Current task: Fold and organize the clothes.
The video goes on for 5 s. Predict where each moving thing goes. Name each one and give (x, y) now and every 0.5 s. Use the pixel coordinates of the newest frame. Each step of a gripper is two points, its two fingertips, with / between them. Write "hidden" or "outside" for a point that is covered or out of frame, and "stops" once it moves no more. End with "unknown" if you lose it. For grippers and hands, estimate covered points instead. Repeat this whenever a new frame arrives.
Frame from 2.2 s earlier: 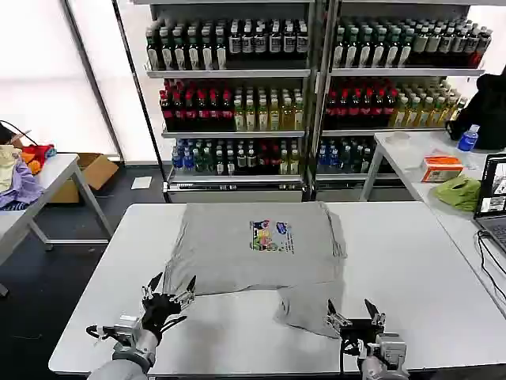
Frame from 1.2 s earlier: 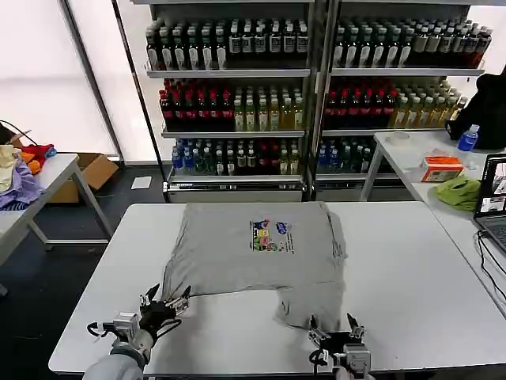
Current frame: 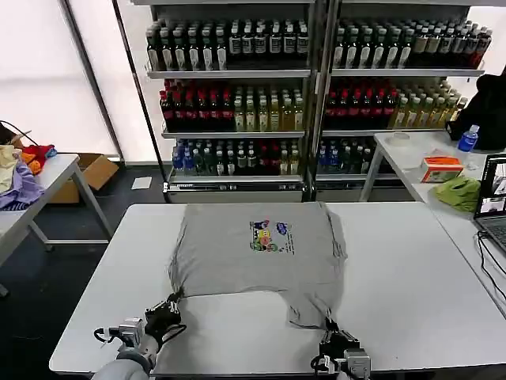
gray printed shirt: (261, 252) (260, 249) (259, 238) (258, 230) stops
robot's left gripper: (184, 290)/(184, 290) (186, 267)/(186, 267) (188, 243)/(188, 243) (190, 225)/(190, 225) (174, 221)/(197, 221) (171, 223)/(194, 223) (171, 228)/(194, 228) (168, 234)/(192, 235) (165, 236)/(189, 237) (181, 242)/(183, 242) (181, 250)/(182, 250)
robot's right gripper: (328, 310)/(328, 310) (341, 274)/(341, 274) (342, 234)/(342, 234) (331, 206)/(331, 206) (311, 210)/(335, 209) (310, 204)/(334, 207) (309, 195)/(333, 200) (322, 217)/(346, 220) (326, 234)/(352, 236) (331, 246)/(348, 248) (338, 256)/(338, 256)

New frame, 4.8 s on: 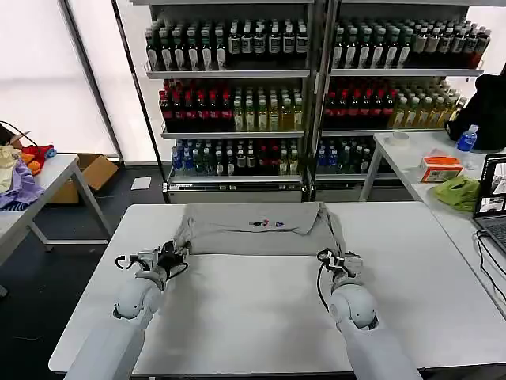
gray printed shirt: (258, 229) (258, 232) (259, 245) (263, 275) (266, 302) (267, 309) stops
robot's left gripper: (182, 247)/(182, 247) (179, 254)/(179, 254) (180, 261)/(180, 261) (171, 306)/(171, 306) (153, 334)/(184, 338) (155, 317)/(187, 319) (165, 281)/(195, 285) (169, 255)/(194, 261) (166, 248)/(189, 252) (169, 247)/(191, 251) (173, 255)/(196, 260)
robot's right gripper: (338, 254)/(338, 254) (339, 257)/(339, 257) (344, 258)/(344, 258) (360, 313)/(360, 313) (355, 342)/(390, 344) (362, 319)/(400, 322) (358, 261)/(392, 262) (322, 226)/(348, 221) (314, 216)/(337, 209) (315, 224)/(337, 218) (310, 233)/(332, 227)

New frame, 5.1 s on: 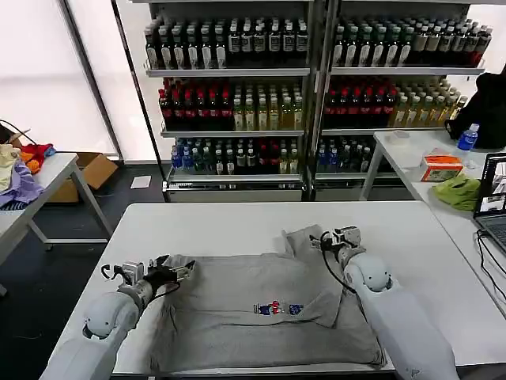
gray printed shirt: (267, 309) (267, 309) (267, 309) (267, 308) (267, 306) (266, 316) (266, 323) stops
robot's left gripper: (174, 256)/(196, 261) (187, 263)/(187, 264) (190, 259)/(190, 259) (186, 248)/(186, 248) (182, 253)/(182, 253) (182, 278)/(182, 278) (180, 295)/(180, 295) (179, 299)/(180, 299) (176, 300)/(177, 300) (165, 292)/(191, 301) (159, 287)/(186, 294)
robot's right gripper: (309, 234)/(330, 229) (313, 236)/(313, 236) (314, 234)/(314, 234) (317, 222)/(317, 222) (325, 225)/(325, 225) (343, 254)/(343, 254) (358, 279)/(358, 279) (359, 295)/(359, 295) (362, 306)/(362, 306) (350, 323)/(381, 318) (361, 306)/(395, 303)

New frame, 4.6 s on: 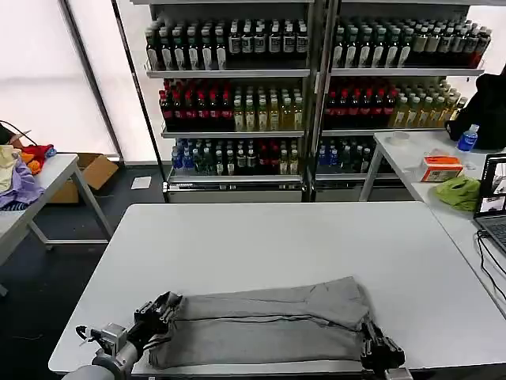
gray printed shirt: (266, 326) (266, 326) (267, 326) (267, 326) (239, 321) (141, 305) (139, 304) (164, 307) (173, 305) (177, 305) (178, 305)
robot's left gripper: (165, 290)/(191, 299) (158, 288)/(185, 294) (162, 302)/(185, 305) (175, 314)/(176, 314) (151, 301)/(151, 301) (32, 264)/(32, 264) (105, 271)/(105, 271) (191, 283)/(191, 283) (210, 280)/(214, 281) (215, 284)/(241, 288) (184, 263)/(209, 261)
robot's right gripper: (352, 325)/(383, 319) (364, 299)/(398, 297) (363, 279)/(399, 277) (367, 267)/(403, 266) (369, 259)/(406, 258) (363, 254)/(400, 253) (365, 258)/(402, 259) (370, 268)/(407, 270) (368, 274)/(406, 277) (361, 274)/(397, 276) (354, 268)/(389, 269)

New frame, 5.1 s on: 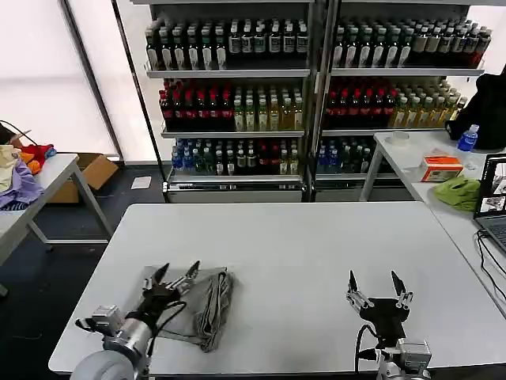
gray printed shirt: (178, 305) (178, 305) (179, 305) (177, 305) (142, 299) (83, 286) (120, 286) (177, 294) (196, 297) (204, 298) (204, 298)
robot's left gripper: (168, 263)/(194, 261) (137, 274)/(164, 273) (138, 286)/(163, 285) (153, 291)/(153, 291) (125, 281)/(125, 281) (50, 254)/(50, 254) (143, 261)/(143, 261) (219, 275)/(235, 277) (235, 263)/(261, 265) (180, 251)/(208, 250) (138, 255)/(168, 252)
robot's right gripper: (352, 268)/(387, 268) (351, 268)/(386, 267) (349, 269)/(383, 269) (348, 266)/(383, 266) (351, 262)/(385, 262) (347, 260)/(381, 261) (355, 265)/(390, 267) (358, 270)/(393, 271) (344, 274)/(377, 274) (297, 271)/(325, 272) (266, 278)/(293, 278)

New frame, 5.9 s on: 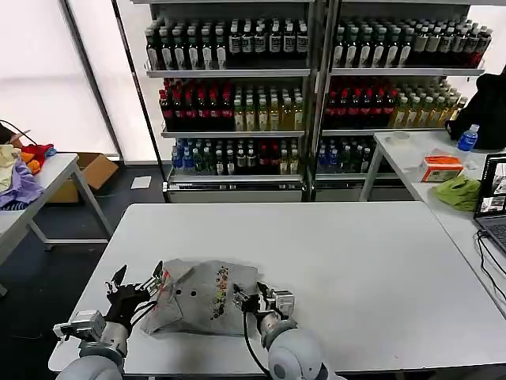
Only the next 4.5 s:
gray printed shirt: (204, 298) (202, 298) (229, 293) (259, 287) (289, 281) (300, 279) stops
robot's left gripper: (132, 264)/(162, 261) (131, 264)/(161, 260) (132, 263)/(162, 259) (135, 262)/(164, 258) (138, 264)/(168, 260) (143, 266)/(172, 262) (144, 268)/(173, 265) (143, 264)/(173, 261) (135, 256)/(166, 253) (131, 252)/(163, 250)
robot's right gripper: (244, 282)/(244, 282) (243, 287)/(243, 287) (267, 278)/(267, 278) (317, 265)/(326, 264) (331, 252)/(358, 248) (319, 264)/(346, 263) (315, 273)/(340, 274) (333, 250)/(362, 251) (387, 246)/(422, 248) (397, 249)/(434, 251)

